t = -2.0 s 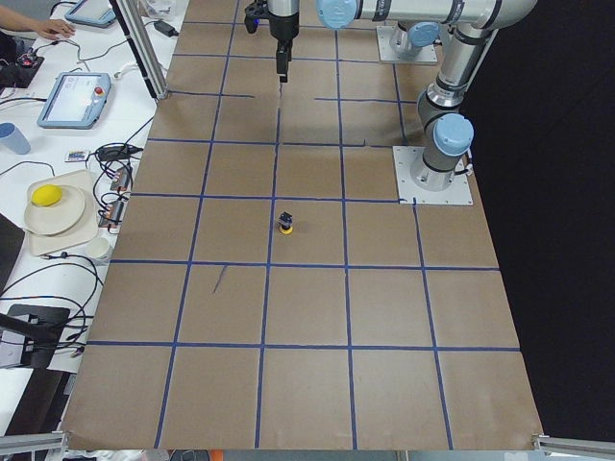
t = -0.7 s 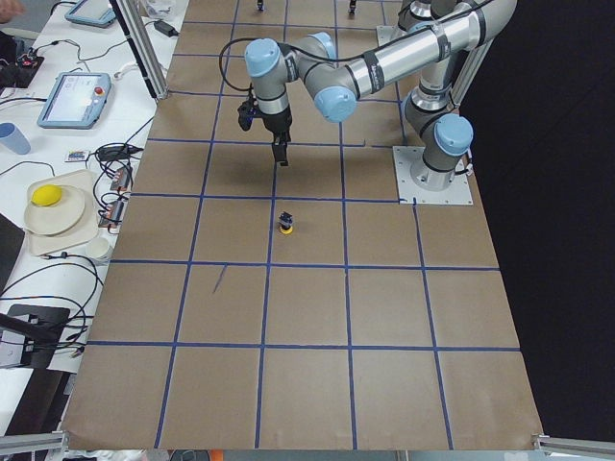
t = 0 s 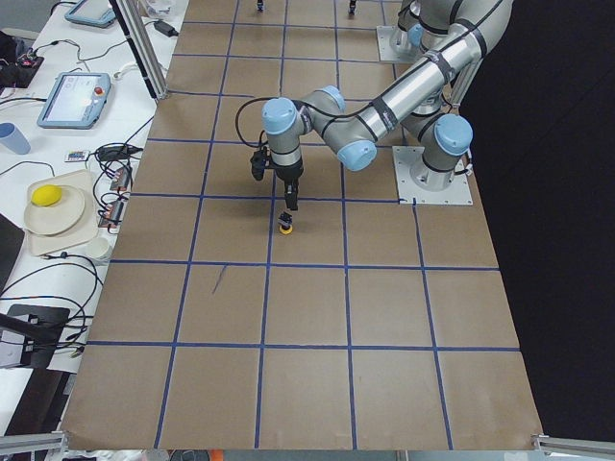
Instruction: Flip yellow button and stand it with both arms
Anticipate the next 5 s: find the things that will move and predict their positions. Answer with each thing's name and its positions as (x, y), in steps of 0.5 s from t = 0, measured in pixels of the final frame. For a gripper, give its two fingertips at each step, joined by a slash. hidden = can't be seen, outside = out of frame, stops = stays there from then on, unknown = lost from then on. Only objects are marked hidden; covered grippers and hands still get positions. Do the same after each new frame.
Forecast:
yellow button with black body: (285, 223) (285, 223) (285, 223) (285, 223) (285, 223) (285, 221) (281, 207) (274, 153) (267, 84) (259, 17) hidden
robot's left gripper: (295, 210)/(296, 187) (289, 225)/(295, 200) (286, 227)/(295, 202) (284, 227)/(296, 203) (279, 229)/(293, 207) (280, 229)/(293, 211) (279, 216)/(285, 209) (267, 169)/(273, 161) (258, 90)/(262, 80) (258, 31)/(260, 20) (273, 4)/outside

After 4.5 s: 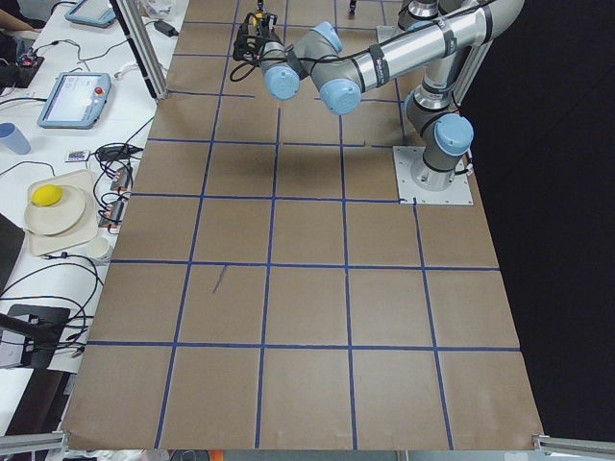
robot's left gripper: (257, 32)/(260, 21) (273, 5)/outside outside outside outside outside outside outside outside outside outside

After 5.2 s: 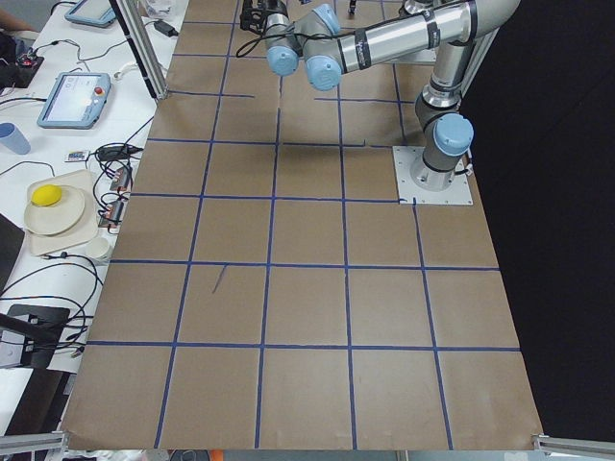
robot's left gripper: outside (252, 25)/outside (237, 71)/(232, 41) (236, 107)/(233, 83) (237, 112)/(236, 92) (238, 111)/(239, 92) (242, 111)/(242, 91) (242, 109)/(243, 90) (243, 106)/(244, 86) (248, 102)/(248, 82) (251, 98)/(251, 78)

